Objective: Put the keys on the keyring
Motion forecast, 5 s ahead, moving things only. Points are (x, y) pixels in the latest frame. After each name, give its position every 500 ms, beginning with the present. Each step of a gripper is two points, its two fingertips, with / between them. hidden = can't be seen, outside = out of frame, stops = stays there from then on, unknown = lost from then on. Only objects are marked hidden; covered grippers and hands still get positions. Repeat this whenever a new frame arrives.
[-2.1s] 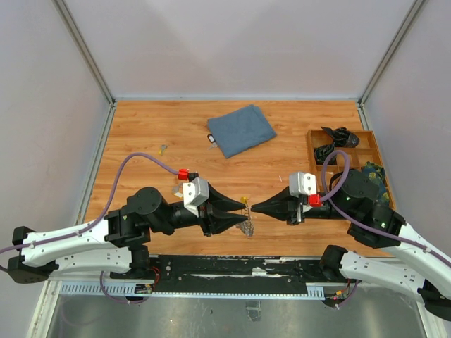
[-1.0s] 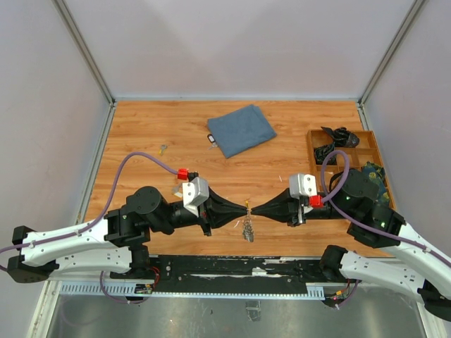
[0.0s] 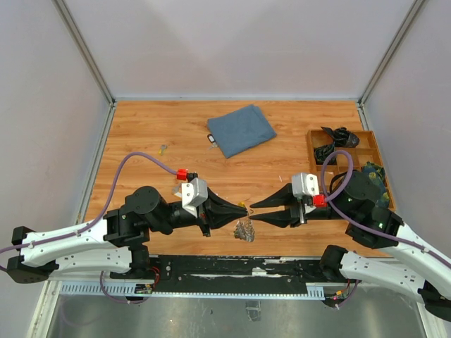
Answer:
keyring with metal bunch: (245, 226) (244, 226) (244, 225) (244, 225) (246, 225) (260, 221) (254, 216) (258, 216) (251, 219) stops
robot's left gripper: (247, 212)/(247, 212) (247, 213)/(247, 213) (245, 213)/(245, 213) (245, 213)/(245, 213) (244, 211)/(245, 214) (229, 192)/(232, 198) (199, 170)/(205, 172) (167, 186)/(174, 184) (168, 194)/(175, 192) (170, 192)/(175, 191) (172, 190)/(172, 190)
robot's right gripper: (249, 215)/(249, 207) (247, 214)/(247, 209) (246, 212)/(246, 212) (248, 213)/(247, 211) (248, 213)/(248, 213) (268, 207)/(268, 206) (259, 201)/(259, 201) (258, 204)/(258, 204) (257, 208)/(257, 208) stops

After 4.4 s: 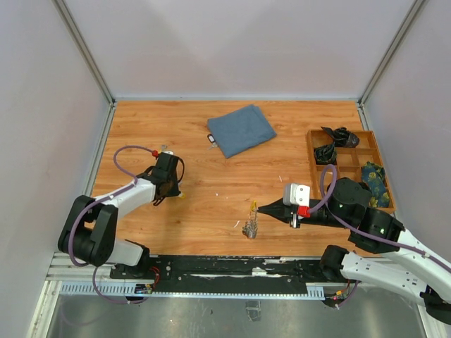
keyring with metal bunch: (251, 222) (253, 221) (256, 221) (257, 221) (262, 222) (257, 224) (252, 212) (255, 215) (256, 211) (253, 214) (252, 217)
key with yellow tag: (179, 193) (181, 189) (183, 185) (217, 184) (247, 197) (247, 201) stops
robot's left gripper: (170, 192)/(175, 192) (172, 190)/(172, 190) (178, 184)/(178, 184) (217, 174)/(217, 174) (247, 190)/(247, 190) (249, 194)/(249, 194) (250, 197)/(250, 197) stops
robot's right gripper: (257, 209)/(257, 209) (257, 210)/(257, 210) (259, 209)/(259, 209) (261, 209)/(261, 209) (263, 210)/(263, 209) (260, 212)/(260, 211) (260, 197)/(260, 197) (259, 200)/(259, 200) (258, 199)/(258, 199) stops

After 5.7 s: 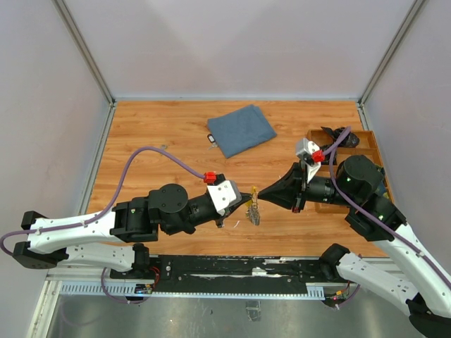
keyring with metal bunch: (254, 209) (257, 208) (259, 210) (261, 212) (263, 214) (264, 214) (264, 214) (265, 215) (266, 215) (259, 213) (259, 219)
key with yellow tag: (249, 201) (250, 202) (254, 201) (257, 200) (259, 200) (260, 200) (262, 201) (264, 201) (266, 202) (262, 204) hidden
robot's left gripper: (252, 197)/(252, 197) (252, 196)/(252, 196) (254, 194)/(254, 196) (250, 193)/(252, 198) (250, 188)/(254, 198) (259, 193)/(262, 205) (262, 193)/(265, 202) (265, 196)/(267, 201) (267, 200)/(267, 200) (263, 199)/(263, 199) (257, 207)/(257, 207)
robot's right gripper: (258, 193)/(258, 193) (260, 192)/(260, 191) (262, 186)/(262, 186) (264, 186)/(264, 186) (267, 193)/(267, 192) (269, 194)/(269, 194) (271, 197)/(271, 196) (270, 198)/(270, 197) (271, 199)/(271, 197) (279, 206)/(280, 194) (273, 211)/(274, 201)

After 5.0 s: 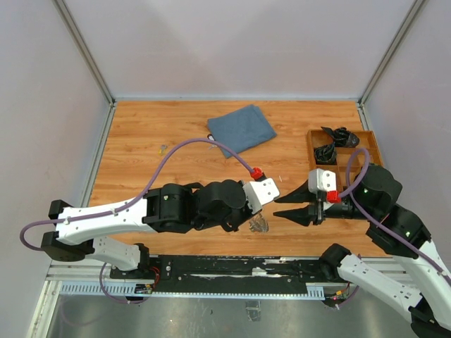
key with yellow tag: hidden hidden hidden hidden hidden (255, 198) (259, 205) (261, 204) stops
robot's left gripper: (256, 207)/(256, 207) (255, 206)/(255, 206) (256, 207)/(256, 207) (256, 207)/(256, 207) (256, 206)/(257, 208) (249, 198)/(253, 208) (254, 198)/(258, 207) (260, 203)/(262, 208) stops
robot's right gripper: (273, 212)/(273, 201) (263, 209)/(263, 199) (260, 209)/(260, 199) (258, 208)/(258, 202) (259, 206)/(259, 206) (263, 203)/(263, 203) (263, 203)/(263, 203) (264, 204)/(264, 204) stops

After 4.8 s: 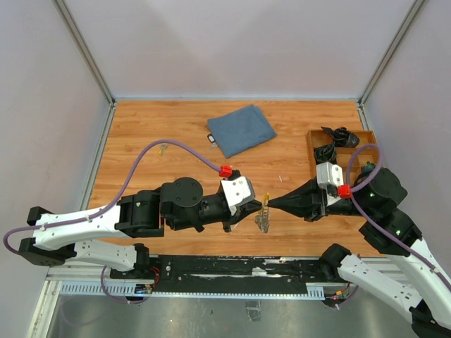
keyring with metal bunch: (263, 216) (264, 217) (265, 216) (266, 217) (265, 218) (265, 219) (266, 219) (260, 223) (253, 223) (251, 223) (247, 224)
robot's left gripper: (261, 205)/(262, 206) (260, 202)/(260, 202) (260, 203)/(260, 203) (260, 200)/(263, 210) (265, 202)/(268, 211) (267, 204)/(268, 208) (270, 207)/(270, 208) (266, 210)/(266, 210) (255, 211)/(255, 211) (250, 211)/(250, 211) (250, 211)/(250, 211)
robot's right gripper: (267, 203)/(267, 202) (267, 201)/(267, 201) (267, 201)/(267, 200) (267, 201)/(267, 200) (267, 201)/(268, 201) (268, 202)/(268, 202) (269, 203)/(269, 203) (276, 208)/(277, 195) (266, 211)/(266, 199) (257, 213)/(257, 204) (253, 212)/(253, 205)

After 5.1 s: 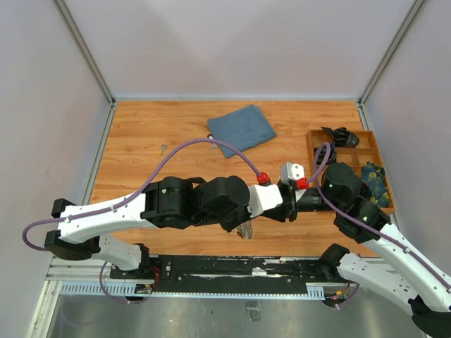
keyring with metal bunch: (245, 225) (247, 223) (249, 222) (250, 221) (253, 221) (256, 222) (259, 221) (259, 220) (258, 221) (257, 222) (253, 225)
robot's left gripper: (250, 211)/(250, 211) (249, 212)/(249, 212) (246, 205)/(249, 211) (248, 205)/(250, 213) (252, 207)/(253, 213) (255, 211)/(255, 211) (255, 210)/(255, 210) (256, 208)/(257, 211) (258, 205)/(261, 213) (262, 208)/(262, 208) (257, 209)/(257, 209)
robot's right gripper: (253, 212)/(253, 206) (250, 212)/(250, 211) (254, 211)/(254, 211) (257, 209)/(257, 209) (258, 208)/(258, 208) (260, 209)/(260, 208) (261, 207)/(261, 207) (262, 203)/(262, 203) (262, 203)/(262, 202) (262, 203)/(262, 203) (264, 212)/(266, 197)

